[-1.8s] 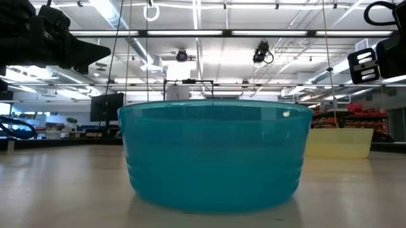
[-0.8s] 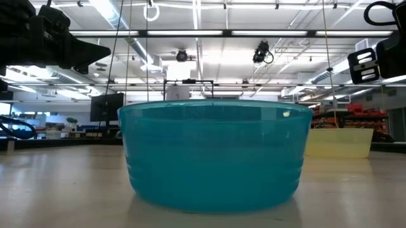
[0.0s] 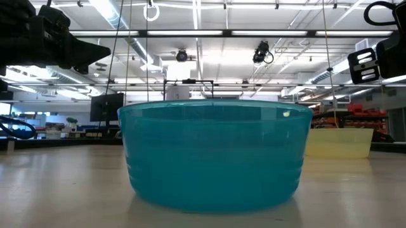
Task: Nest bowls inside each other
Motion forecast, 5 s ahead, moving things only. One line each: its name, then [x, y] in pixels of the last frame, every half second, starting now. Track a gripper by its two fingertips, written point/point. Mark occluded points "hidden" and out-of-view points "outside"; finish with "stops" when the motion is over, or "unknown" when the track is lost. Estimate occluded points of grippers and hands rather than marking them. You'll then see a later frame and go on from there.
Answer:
robot's left gripper: [110, 53]/[109, 52] [110, 53]/[109, 52] [110, 53]/[109, 52] [110, 53]/[109, 52] [110, 53]/[109, 52] [110, 53]/[109, 52] [110, 52]/[109, 52] [110, 52]/[109, 51] [110, 52]/[109, 51] [107, 40]/[107, 40] [103, 21]/[101, 19]
robot's right gripper: outside/[389, 54] outside/[389, 54] outside/[389, 54] outside/[389, 54] outside/[389, 54] outside/[389, 54] outside/[389, 54] outside/[389, 53] [380, 42]/[364, 49] [320, 56]/[318, 61] [334, 76]/[335, 81]

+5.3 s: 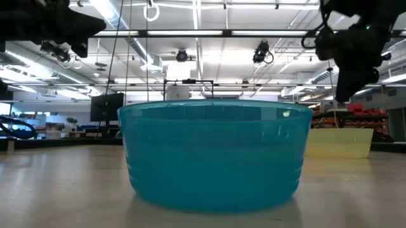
yellow plastic bowl: [337, 143] [337, 143] [337, 143] [333, 143] [328, 142] [315, 133] [272, 88] [234, 76] [218, 93] [212, 110] hidden
robot's left gripper: [106, 27]/[105, 24] [105, 21]/[102, 18] [105, 21]/[102, 19] [105, 24]/[102, 21] [104, 24]/[103, 21] [104, 26]/[103, 24] [103, 38]/[102, 37] stops
robot's right gripper: [340, 101]/[342, 104] [347, 123]/[349, 124] [341, 131]/[343, 131] [335, 138]/[337, 139] [335, 149]/[336, 149] [324, 143]/[324, 143] [279, 101]/[279, 101] [239, 84]/[239, 84] [223, 101]/[223, 101] [218, 115]/[218, 115] [216, 129]/[216, 129]

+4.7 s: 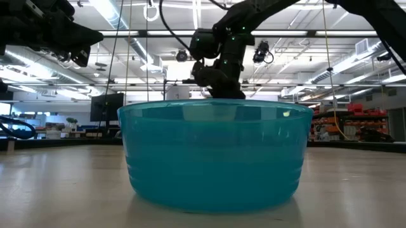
robot's left gripper: [103, 38]/[103, 38] [103, 40]/[102, 39] [103, 42]/[102, 40] [103, 41]/[102, 40] [103, 41]/[102, 40] [103, 42]/[102, 40] [102, 44]/[101, 43] [102, 47]/[100, 45] [101, 47]/[100, 46] [97, 44]/[95, 42] [97, 44]/[95, 42]
robot's right gripper: [217, 122]/[217, 122] [217, 133]/[217, 133] [217, 134]/[217, 134] [216, 134]/[218, 135] [216, 125]/[219, 126] [224, 115]/[226, 116] [247, 104]/[248, 105] [286, 83]/[284, 86] [389, 48]/[383, 54] outside outside

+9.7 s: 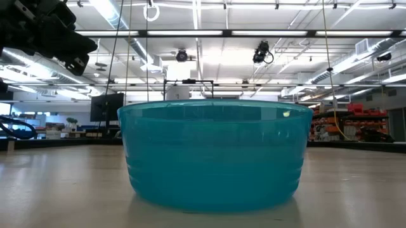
pink plastic bowl: hidden hidden hidden [405, 131] [336, 117] [236, 87] [215, 83] [213, 84] [211, 87] hidden hidden
robot's left gripper: [96, 47]/[94, 45] [96, 48]/[94, 45] [96, 47]/[94, 45] [96, 47]/[94, 46] [95, 51]/[93, 50] [94, 52]/[93, 50] [95, 49]/[94, 48] [103, 56]/[102, 55] [104, 51]/[104, 50] stops
robot's right gripper: outside outside outside outside [338, 116]/[338, 116] [245, 85]/[245, 85] [230, 91]/[230, 91] [225, 93]/[225, 93] [222, 95]/[222, 95] [223, 113]/[223, 113] [225, 126]/[225, 126]

